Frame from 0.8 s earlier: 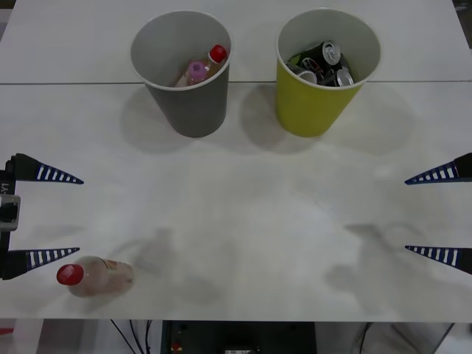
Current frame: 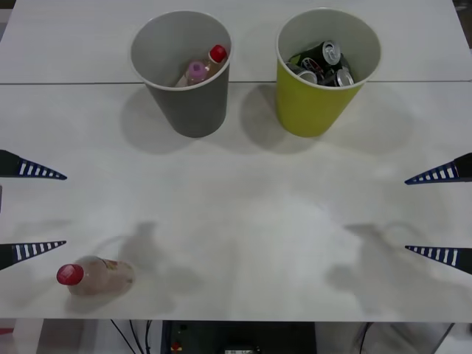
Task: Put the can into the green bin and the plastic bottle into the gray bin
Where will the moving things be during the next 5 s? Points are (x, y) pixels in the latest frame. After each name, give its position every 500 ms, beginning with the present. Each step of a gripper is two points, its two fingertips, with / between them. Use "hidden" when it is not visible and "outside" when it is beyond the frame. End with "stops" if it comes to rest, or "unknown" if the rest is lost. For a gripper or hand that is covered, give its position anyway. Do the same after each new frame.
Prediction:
clear plastic bottle with red cap and pear label: (97, 276) (97, 276) (97, 276) (97, 276) (97, 276) (97, 276) (97, 276) (103, 275) (103, 270) (84, 247) (74, 188)
left gripper: (67, 178)/(66, 242) (49, 197)/(44, 262) (57, 213)/(54, 277) (71, 229)/(72, 292) (86, 245)/(90, 307) (104, 243)/(111, 304) (117, 243)/(126, 301) (117, 253)/(123, 287) (118, 251)/(122, 280) (96, 234)/(101, 253) (88, 178)/(93, 195)

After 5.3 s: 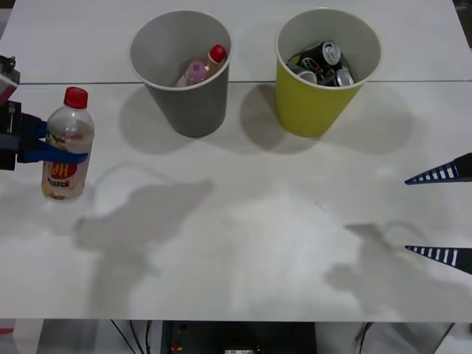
clear plastic bottle with red cap and pear label: (69, 147) (89, 98) (110, 48) (132, 2) (167, 2) (169, 20) (171, 39) (173, 53) stops
left gripper: (83, 138)/(88, 155) outside outside outside (193, 0)/(190, 4) (156, 13)/(159, 30) (118, 25)/(128, 56) (84, 45)/(98, 89) (61, 92)/(66, 149) (53, 132)/(50, 194) (51, 162)/(44, 225)

